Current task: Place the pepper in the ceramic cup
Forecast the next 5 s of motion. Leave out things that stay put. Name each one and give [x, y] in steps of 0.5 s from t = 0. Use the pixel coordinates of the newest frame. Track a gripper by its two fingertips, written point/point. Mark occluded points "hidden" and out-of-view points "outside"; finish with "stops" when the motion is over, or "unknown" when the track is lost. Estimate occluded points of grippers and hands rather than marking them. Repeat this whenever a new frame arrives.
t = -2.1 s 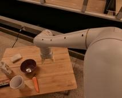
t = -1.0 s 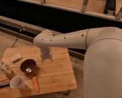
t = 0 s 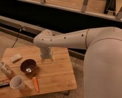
robot's right gripper: [43, 64]/[55, 63] [43, 64]/[55, 63] [36, 66]/[48, 63] [33, 73]/[45, 67] [32, 78]/[43, 72] [33, 81]/[44, 75] [31, 83]/[42, 76] [30, 84]/[41, 77] [30, 82]/[40, 75] [30, 82]/[40, 75] [32, 81]/[38, 77]

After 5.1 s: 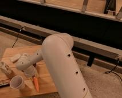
orange pepper: [36, 84] [33, 79] [29, 72] [26, 74] [22, 77] [19, 77] [15, 77] [13, 77] [14, 80] [14, 81] [14, 81]
robot's right gripper: [33, 81]/[37, 78] [34, 75]/[34, 75] [28, 66]/[29, 66] [20, 66]/[22, 66] [18, 70]/[19, 69] [14, 70]/[14, 69] [9, 70]/[10, 70] [7, 71]/[8, 70] [7, 74]/[8, 73] [8, 75]/[8, 74] [6, 79]/[11, 73]

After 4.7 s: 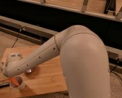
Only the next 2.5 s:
orange pepper: [14, 81] [15, 81] [15, 81] stops
robot's right gripper: [7, 76]/[8, 75] [5, 81]/[12, 72] [3, 84]/[15, 69] [4, 85]/[15, 70] [5, 79]/[18, 66] [10, 69]/[25, 61]

